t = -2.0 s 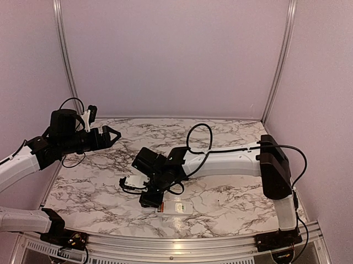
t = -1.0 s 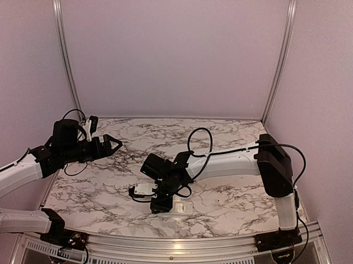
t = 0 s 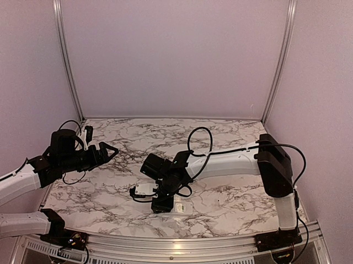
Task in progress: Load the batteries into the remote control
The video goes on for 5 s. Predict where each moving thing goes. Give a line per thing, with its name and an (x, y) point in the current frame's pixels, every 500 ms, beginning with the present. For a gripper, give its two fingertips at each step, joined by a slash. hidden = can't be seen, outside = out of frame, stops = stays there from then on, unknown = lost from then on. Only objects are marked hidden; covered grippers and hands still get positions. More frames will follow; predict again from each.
robot's left gripper: (104, 158)/(117, 150) (104, 158)/(118, 151) (104, 158)/(118, 151) (106, 160)/(119, 153) (126, 177)/(134, 175) (136, 192)/(143, 191) (140, 200)/(147, 200) (144, 202)/(150, 202) (147, 205)/(152, 205) (149, 207)/(153, 207) (151, 206)/(156, 206)
robot's right gripper: (156, 212)/(157, 200) (156, 214)/(157, 199) (158, 215)/(159, 201) (157, 215)/(158, 195) (175, 207)/(180, 187) (180, 216)/(184, 195) (180, 218)/(182, 199) (179, 219)/(180, 201) (178, 217)/(180, 201) stops

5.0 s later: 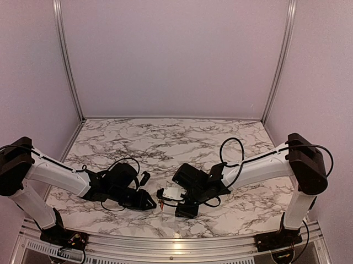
robot's left gripper: (151, 206)/(156, 206) (149, 204)/(156, 204) (149, 205)/(157, 206) (153, 206)/(160, 207) (153, 209)/(159, 210) (154, 208)/(160, 210) (153, 209)/(159, 210) (155, 207)/(164, 210) stops

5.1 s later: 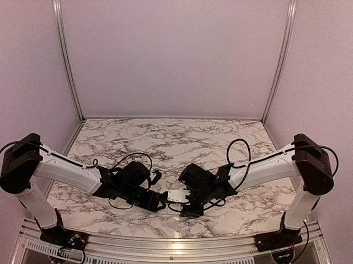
white battery cover: (163, 207) (164, 207) (164, 207) (166, 207) (165, 206) (158, 202) stops
robot's left gripper: (153, 204)/(165, 207) (154, 203)/(166, 206) (146, 204)/(158, 206) (146, 202)/(159, 205) (146, 202)/(159, 205) (144, 200)/(156, 204) (147, 199)/(159, 204) (149, 198)/(161, 204) (151, 198)/(161, 203) stops
robot's right gripper: (181, 216)/(182, 203) (182, 216)/(183, 203) (182, 216)/(184, 204) (185, 225)/(189, 203) (187, 219)/(190, 205) (176, 214)/(180, 203) stops

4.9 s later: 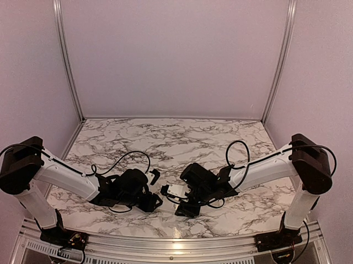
white battery cover: (159, 203) (159, 203) (159, 203) (157, 202) (154, 201) (151, 204) (149, 206) (149, 206) (151, 205) (154, 203) (155, 203)
robot's left gripper: (153, 199)/(161, 203) (152, 198)/(162, 203) (150, 198)/(162, 203) (148, 198)/(159, 202) (154, 197)/(162, 200) (147, 197)/(158, 200) (138, 199)/(150, 204) (142, 202)/(152, 209) (146, 202)/(155, 208) (150, 203)/(156, 207) (152, 202)/(159, 204)

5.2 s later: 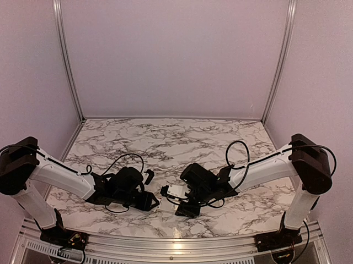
white battery cover: (156, 203) (153, 202) (153, 200) (152, 199) (152, 198) (153, 198) (155, 199) (155, 200) (153, 199) (151, 199) (150, 199)
robot's left gripper: (151, 201)/(158, 203) (148, 199)/(155, 201) (152, 197)/(156, 198) (151, 196)/(152, 196) (156, 192)/(156, 192) (156, 190)/(156, 190) (157, 193)/(158, 192) (157, 195)/(159, 193) (152, 193)/(158, 190) (150, 193)/(159, 190) (143, 192)/(152, 191)

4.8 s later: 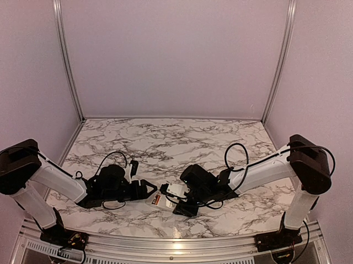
robot's left gripper: (146, 190)/(156, 188) (143, 195)/(151, 194) (150, 195)/(156, 195) (151, 194)/(156, 194) (148, 194)/(157, 194) (143, 197)/(153, 197) (145, 199)/(150, 199) (146, 198)/(150, 198) (147, 198)/(152, 198) (151, 203)/(155, 203) (153, 200)/(157, 200)

